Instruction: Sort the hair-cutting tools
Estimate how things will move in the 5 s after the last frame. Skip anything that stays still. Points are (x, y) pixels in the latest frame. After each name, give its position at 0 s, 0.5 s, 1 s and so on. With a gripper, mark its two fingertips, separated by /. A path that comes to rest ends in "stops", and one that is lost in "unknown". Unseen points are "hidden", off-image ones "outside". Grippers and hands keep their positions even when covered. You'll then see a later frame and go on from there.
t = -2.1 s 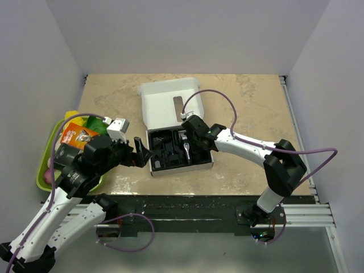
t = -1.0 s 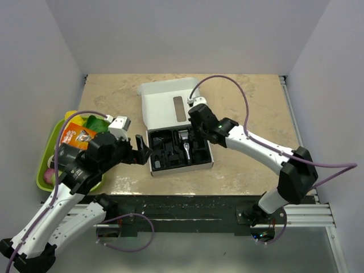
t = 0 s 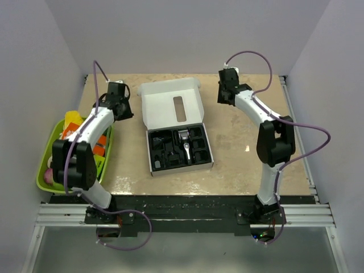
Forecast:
white hair clipper box: (176, 126) (176, 127) (176, 126) (176, 124) (177, 126) (177, 134) (178, 142) (178, 146) stops
robot's left gripper: (126, 117)/(129, 116) (135, 107)/(138, 106) (144, 105)/(146, 105) (147, 105)/(148, 105) (148, 96)/(149, 95) (148, 113)/(149, 113) (141, 121)/(143, 121) (135, 126)/(138, 126) (137, 133)/(139, 133) (141, 139)/(143, 139) (144, 140)/(146, 140)
robot's right gripper: (222, 99)/(226, 100) (205, 97)/(211, 97) (201, 102)/(205, 103) (194, 99)/(196, 101) (195, 104)/(196, 105) (198, 112)/(200, 111) (204, 119)/(209, 118) (210, 123)/(216, 122) (208, 131)/(214, 130) stops

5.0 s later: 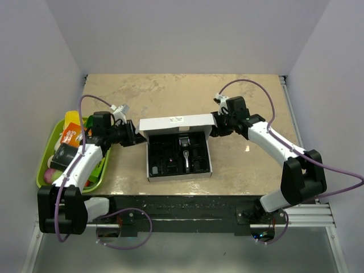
white hair clipper box: (178, 147) (178, 152) (179, 156) (179, 158) (179, 158) (181, 156) (183, 147) (184, 128) stops
robot's left gripper: (144, 140)/(146, 140) (144, 140)/(146, 140) (143, 147)/(145, 147) (132, 139)/(135, 138) (146, 154)/(149, 154) (148, 160)/(151, 159) (153, 149)/(156, 148) (156, 122)/(159, 121) (152, 123)/(158, 121) (136, 139)/(144, 136) (133, 142)/(141, 140)
robot's right gripper: (208, 134)/(214, 132) (208, 138)/(214, 137) (212, 144)/(218, 143) (220, 127)/(227, 126) (209, 154)/(215, 152) (205, 158)/(212, 156) (203, 145)/(210, 145) (204, 122)/(211, 123) (205, 128)/(213, 128) (215, 140)/(226, 141) (221, 141)/(233, 143)

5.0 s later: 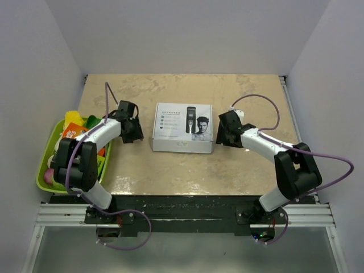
robot's left gripper: (133, 142)/(141, 139) (138, 135)/(145, 133) (142, 135)/(148, 133) (144, 136)/(149, 135) (144, 141)/(150, 140) (144, 143)/(150, 142) (145, 143)/(150, 142) (144, 144)/(150, 142) (140, 136)/(147, 134) (141, 137)/(148, 135) (144, 142)/(150, 140)
robot's right gripper: (220, 141)/(232, 143) (220, 136)/(231, 138) (219, 134)/(229, 136) (217, 137)/(226, 139) (215, 142)/(225, 143) (213, 145)/(223, 146) (213, 140)/(223, 141) (211, 141)/(221, 142) (210, 142)/(220, 143) (210, 142)/(220, 143) (210, 146)/(220, 147)

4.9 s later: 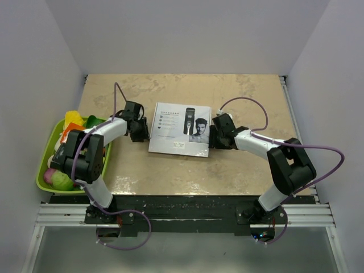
robot's left gripper: (144, 141)/(150, 139) (144, 144)/(150, 143) (146, 145)/(152, 143) (146, 147)/(152, 145) (146, 147)/(152, 146) (145, 147)/(151, 146) (144, 150)/(151, 149) (143, 140)/(149, 139) (147, 143)/(154, 142) (148, 149)/(154, 149) (150, 148)/(156, 148)
robot's right gripper: (210, 146)/(220, 146) (210, 147)/(219, 148) (211, 148)/(219, 149) (210, 149)/(219, 150) (209, 152)/(218, 152) (210, 152)/(219, 152) (211, 149)/(220, 150) (212, 145)/(222, 144) (206, 149)/(215, 148) (206, 154)/(215, 154) (205, 153)/(215, 152)

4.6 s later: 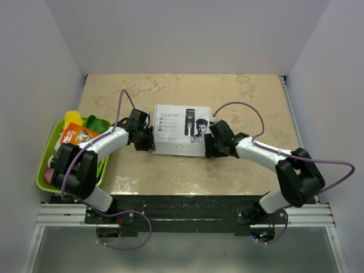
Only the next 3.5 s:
white hair clipper box: (181, 131) (183, 128) (181, 127) (181, 127) (181, 127) (182, 126) (183, 125) (189, 126)
robot's left gripper: (148, 150)/(155, 149) (149, 146)/(155, 146) (149, 115)/(156, 114) (165, 101)/(165, 101) (176, 91)/(176, 91) (178, 101)/(178, 101) (177, 100)/(177, 100) (175, 104)/(175, 104)
robot's right gripper: (206, 155)/(215, 154) (205, 153)/(215, 152) (196, 163)/(201, 162) (184, 166)/(184, 166) (176, 161)/(176, 161) (180, 151)/(180, 151) (181, 145)/(181, 145) (188, 146)/(193, 146)

